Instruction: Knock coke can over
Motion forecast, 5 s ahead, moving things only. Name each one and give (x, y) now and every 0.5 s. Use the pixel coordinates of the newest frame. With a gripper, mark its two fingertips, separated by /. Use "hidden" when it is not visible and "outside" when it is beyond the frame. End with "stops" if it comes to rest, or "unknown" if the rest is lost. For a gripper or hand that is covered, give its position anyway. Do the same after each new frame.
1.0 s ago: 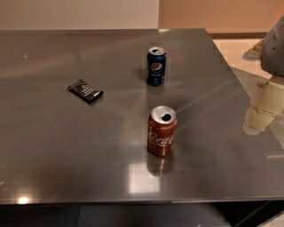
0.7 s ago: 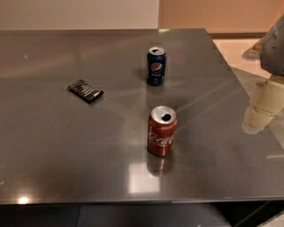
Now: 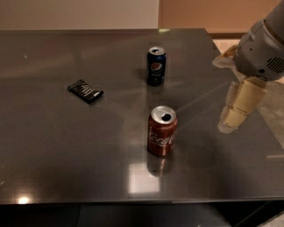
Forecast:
red Coca-Cola can: (162, 131) (162, 131) (162, 131) (162, 131) (162, 131) (162, 128) (163, 123) (171, 117) (178, 111) (174, 112) (170, 115)
robot gripper: (224, 129)/(214, 63) (205, 142)/(191, 74) (186, 157)/(171, 86) (176, 160)/(163, 91) (166, 152)/(159, 98) (161, 138)/(158, 109) (162, 131)/(160, 103) (169, 124)/(167, 96) (175, 120)/(173, 92) (172, 120)/(170, 94) (168, 123)/(166, 98)

